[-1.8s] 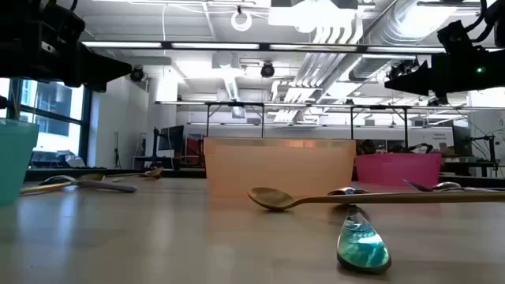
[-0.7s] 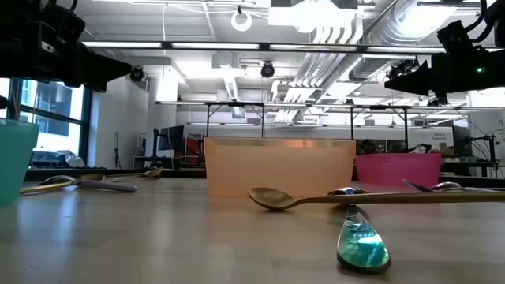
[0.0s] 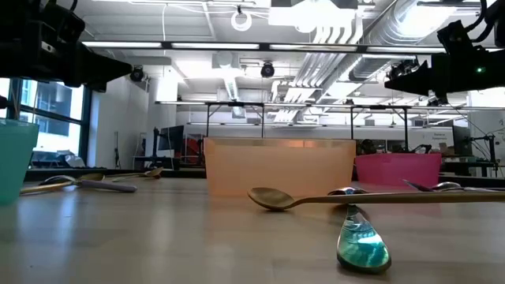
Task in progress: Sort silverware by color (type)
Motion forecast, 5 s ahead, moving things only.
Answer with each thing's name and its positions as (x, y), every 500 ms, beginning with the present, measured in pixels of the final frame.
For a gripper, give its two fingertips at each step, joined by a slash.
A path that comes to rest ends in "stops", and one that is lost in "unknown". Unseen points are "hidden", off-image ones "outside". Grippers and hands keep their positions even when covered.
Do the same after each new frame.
robot's right gripper: (386, 86)/(386, 86) (386, 86)/(386, 86) (385, 75)/(385, 75) (393, 16)/(393, 16) (348, 35)/(348, 35) (365, 89)/(365, 89) (413, 137)/(413, 139) (430, 157)/(427, 157) (443, 181)/(440, 180) (456, 199)/(451, 197) (454, 200)/(453, 199)

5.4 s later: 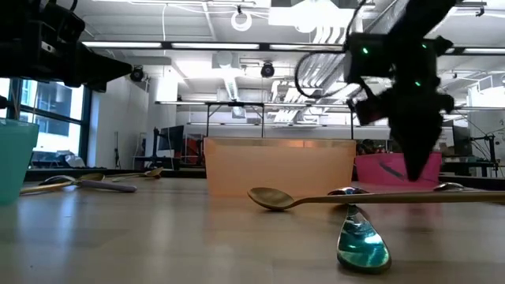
silver fork: (425, 180) (374, 166) (353, 177) (351, 181) (351, 181) (351, 181) (351, 181) (351, 180) (348, 178) (345, 181) (348, 182)
robot's right gripper: (415, 179)/(415, 179) (360, 117)/(360, 117) (356, 112)/(356, 112) (335, 154)/(341, 154) (343, 162)/(343, 162) (350, 173)/(350, 173) (350, 177)/(350, 177) (350, 182)/(350, 182) (340, 185)/(340, 185) (332, 186)/(332, 186) (338, 163)/(340, 163)

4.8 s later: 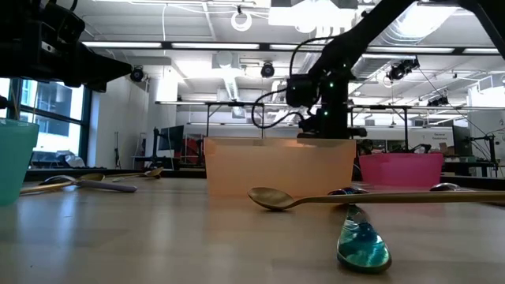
silver fork: (347, 182) (349, 183) (351, 183) (353, 184) hidden (378, 144) hidden hidden hidden hidden hidden
robot's right gripper: (334, 172)/(334, 172) (336, 169)/(342, 167) (338, 182)/(342, 181) (342, 187)/(342, 187) (333, 151)/(333, 151) (378, 133)/(378, 133) (389, 163)/(389, 163) (387, 170)/(389, 170) (363, 126)/(365, 126) (331, 78)/(331, 78) (337, 66)/(337, 66)

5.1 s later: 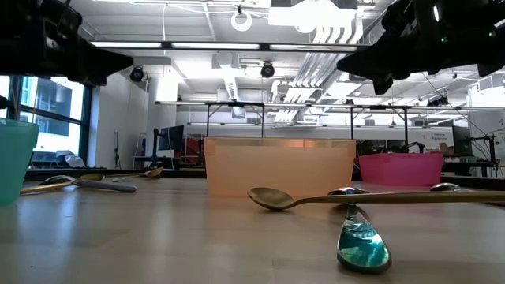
gold fork: (136, 174) (136, 174) (136, 174) (136, 174) (136, 174) (136, 174) (125, 159) (149, 127) (230, 105) (261, 130) (263, 168)
robot's left gripper: (133, 61)/(133, 61) (143, 67)/(142, 66) (170, 96)/(170, 96) (146, 143)/(146, 144) (140, 162)/(138, 165) (136, 176)/(134, 178) (131, 157)/(131, 157) (166, 123)/(166, 123) (259, 74)/(259, 73) (276, 131)/(276, 131) (283, 132)/(285, 130)
robot's right gripper: (338, 65)/(338, 65) (334, 69)/(334, 69) (329, 70)/(329, 70) (325, 66)/(325, 66) (325, 67)/(325, 67) (325, 67)/(325, 67) (325, 67)/(325, 67) (325, 67)/(325, 67) (325, 68)/(325, 68) (325, 71)/(325, 71) (326, 74)/(326, 74)

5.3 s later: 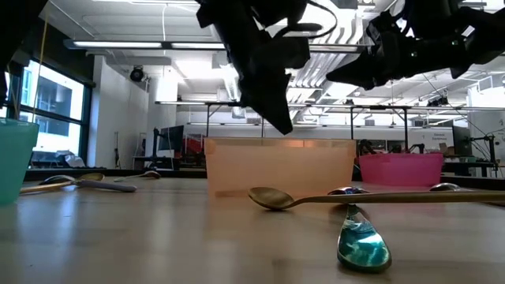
gray-handled spoon: (88, 184) (88, 184) (88, 184) (88, 184) (87, 184) (102, 171) (69, 87) hidden hidden hidden hidden
robot's left gripper: (285, 130)/(286, 129) (255, 93)/(255, 93) (139, 125)/(138, 125) (110, 162)/(102, 163) (96, 185)/(85, 188) (100, 178)/(96, 179) (90, 95)/(84, 95) outside outside outside outside

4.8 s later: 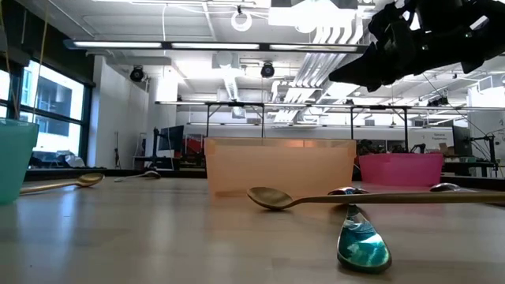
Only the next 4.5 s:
robot's left gripper: outside outside outside (162, 77)/(162, 77) (191, 94)/(191, 94) (202, 83)/(202, 83) (200, 92)/(200, 92) (200, 96)/(200, 96) (199, 99)/(199, 99) (199, 101)/(199, 101)
robot's right gripper: (330, 77)/(330, 77) (330, 77)/(330, 77) (329, 76)/(329, 76) (329, 82)/(329, 82) (331, 99)/(333, 101) (308, 116)/(313, 118) (286, 165)/(291, 165) (297, 185)/(299, 185) (302, 165)/(302, 166) (350, 125)/(350, 125)

